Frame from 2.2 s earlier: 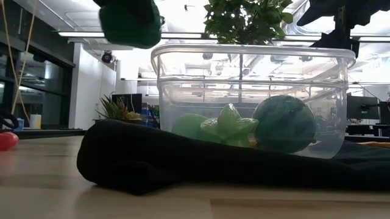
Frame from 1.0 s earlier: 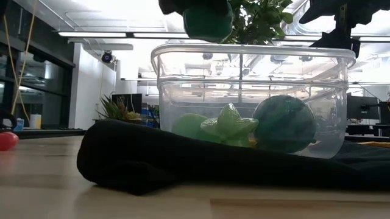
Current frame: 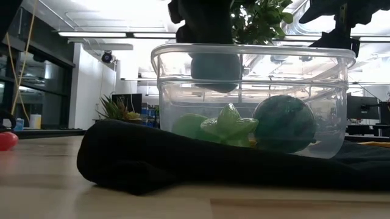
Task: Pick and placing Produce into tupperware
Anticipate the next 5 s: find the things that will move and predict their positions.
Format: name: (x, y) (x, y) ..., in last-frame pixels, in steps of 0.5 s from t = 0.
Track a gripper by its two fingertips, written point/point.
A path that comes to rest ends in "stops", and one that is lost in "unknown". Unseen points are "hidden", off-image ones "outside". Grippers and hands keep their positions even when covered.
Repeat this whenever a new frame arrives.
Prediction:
dark green bell pepper: (216, 70) (219, 70) (221, 74) (223, 93) (223, 102) stops
robot's left gripper: (222, 68)/(228, 56) (223, 68)/(229, 56) (226, 67)/(233, 54) (225, 68)/(234, 52) (221, 57)/(224, 48) (195, 53)/(195, 51) outside outside outside outside outside
robot's right gripper: (300, 24)/(302, 53) (300, 24)/(302, 53) (300, 24)/(302, 53) (300, 24)/(302, 53) (298, 25)/(301, 53) (297, 26)/(300, 53) (297, 25)/(300, 53) (297, 25)/(300, 52) (296, 24)/(300, 52) (289, 19)/(295, 48) (285, 20)/(293, 48)

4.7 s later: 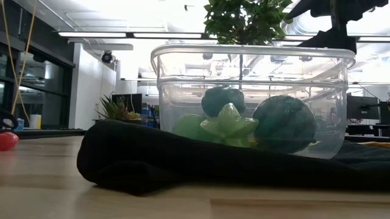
robot's left gripper: outside outside (107, 50)/(107, 49) (111, 69)/(110, 69) (102, 93)/(102, 93) (108, 93)/(107, 92) (123, 86)/(111, 76) (117, 112)/(103, 102) (118, 112)/(100, 105) (116, 119)/(99, 117) (119, 119)/(102, 117)

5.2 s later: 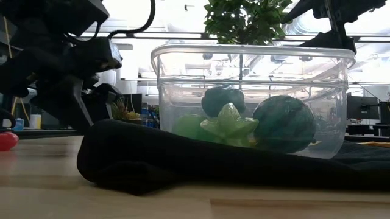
robot's left gripper: (119, 121)/(101, 119) (122, 122)/(105, 119) (123, 122)/(106, 120) (125, 124)/(109, 123) (125, 124)/(109, 123) (125, 124)/(108, 123) (121, 127)/(104, 126) (119, 126)/(107, 125) (122, 123)/(110, 120) (130, 123)/(119, 119) (119, 131)/(107, 129)

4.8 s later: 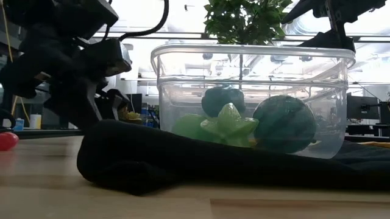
pink peach: hidden hidden hidden hidden (130, 120) (149, 102) (175, 64) (184, 32) hidden hidden (209, 0)
robot's left gripper: (125, 126)/(114, 123) (117, 132)/(105, 130) (116, 132)/(105, 130) (119, 130)/(109, 127) (137, 114)/(129, 111) (155, 97)/(152, 96) (182, 63)/(181, 60) (196, 28)/(192, 18) (199, 8)/outside outside outside

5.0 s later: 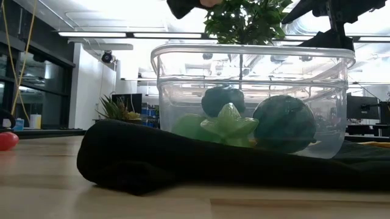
pink peach: (209, 0) (207, 33) (203, 47) (199, 61) (195, 76) (191, 91) (188, 106) stops
robot's left gripper: outside (210, 35)/(205, 22) (206, 54)/(201, 42) (200, 66)/(194, 55) (200, 68)/(194, 56) (200, 65)/(193, 51) (200, 19)/(197, 9) outside outside (116, 8)/(116, 8) (95, 56)/(95, 56)

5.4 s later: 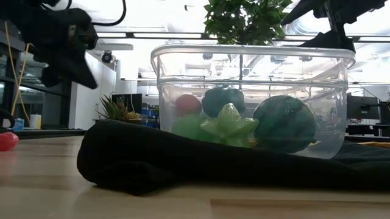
robot's left gripper: (103, 76)/(103, 76) (119, 75)/(119, 75) (134, 56)/(134, 56) (146, 69)/(146, 69) (157, 76)/(158, 76) (160, 91)/(166, 90) (160, 102)/(165, 101) (158, 104)/(163, 104) (160, 105)/(163, 104) (158, 105)/(156, 105) (167, 104)/(163, 104)
robot's right gripper: (281, 26)/(291, 51) (281, 26)/(291, 51) (282, 26)/(291, 51) (283, 28)/(293, 53) (286, 29)/(295, 54) (287, 29)/(296, 55) (287, 30)/(297, 55) (288, 30)/(297, 56) (287, 31)/(297, 56) (284, 25)/(294, 52) (279, 22)/(289, 48)

